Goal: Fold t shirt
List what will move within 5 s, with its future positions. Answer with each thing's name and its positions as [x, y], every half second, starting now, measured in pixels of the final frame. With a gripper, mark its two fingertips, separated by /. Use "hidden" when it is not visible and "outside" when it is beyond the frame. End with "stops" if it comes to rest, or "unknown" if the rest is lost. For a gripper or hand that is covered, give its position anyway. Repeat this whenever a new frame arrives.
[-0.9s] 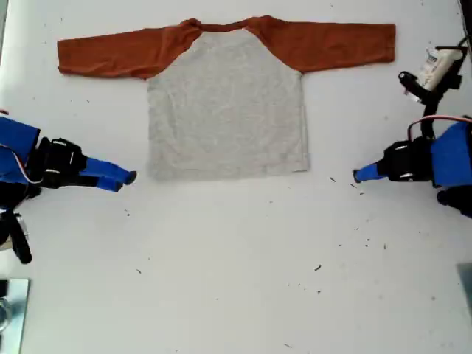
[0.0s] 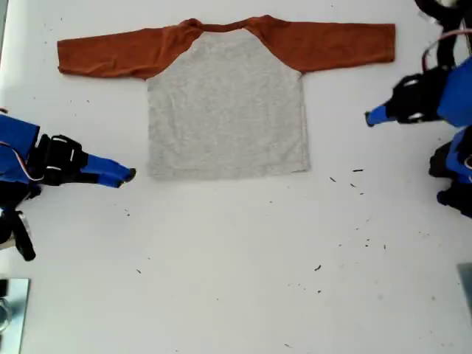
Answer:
grey shirt with orange sleeves: [227, 88] [227, 88] [227, 88] [232, 86] [229, 87] [218, 97] stops
robot's left gripper: [123, 187]/[130, 183] [121, 188]/[121, 188] [120, 190]/[120, 190] [119, 191]/[120, 191] [119, 191]/[119, 191] [119, 192]/[119, 192] [121, 197]/[121, 197] [128, 165]/[128, 165] [117, 104]/[139, 85] [51, 45]/[69, 18] [71, 78]/[88, 58]
robot's right gripper: [376, 120]/[372, 120] outside/[391, 1] [402, 23]/[376, 25] [389, 27]/[384, 28] [332, 14]/[328, 15] [269, 86]/[251, 93] [361, 121]/[358, 122] [363, 135]/[360, 136] [368, 132]/[366, 132] stops

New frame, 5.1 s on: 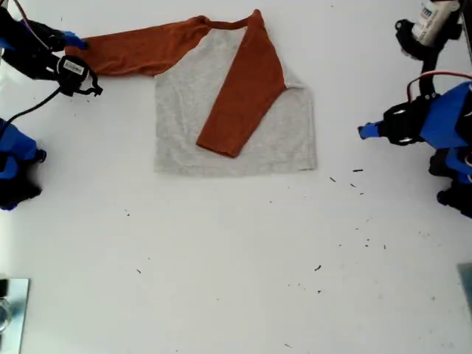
grey shirt with orange sleeves: [218, 97] [222, 98] [235, 104] [235, 106] [235, 106] [235, 106] [235, 106] [235, 105] [234, 124] [229, 164] [225, 146]
robot's left gripper: [73, 79]/[89, 61] [94, 59]/[94, 59] [230, 83]/[232, 83] [209, 92]/[218, 92] [121, 148]/[121, 148] [132, 145]/[148, 142] [150, 162]/[176, 161] [158, 171]/[173, 171] [168, 171]/[168, 171] [160, 251]/[161, 251] [157, 123]/[161, 121]
robot's right gripper: [367, 129]/[364, 129] [365, 131]/[363, 132] [365, 131]/[363, 132] [365, 132]/[363, 132] [366, 133]/[364, 134] [346, 129]/[328, 134] [318, 143]/[289, 154] [311, 150]/[298, 155] [297, 154]/[294, 155] [308, 207]/[306, 209] [285, 93]/[274, 95]

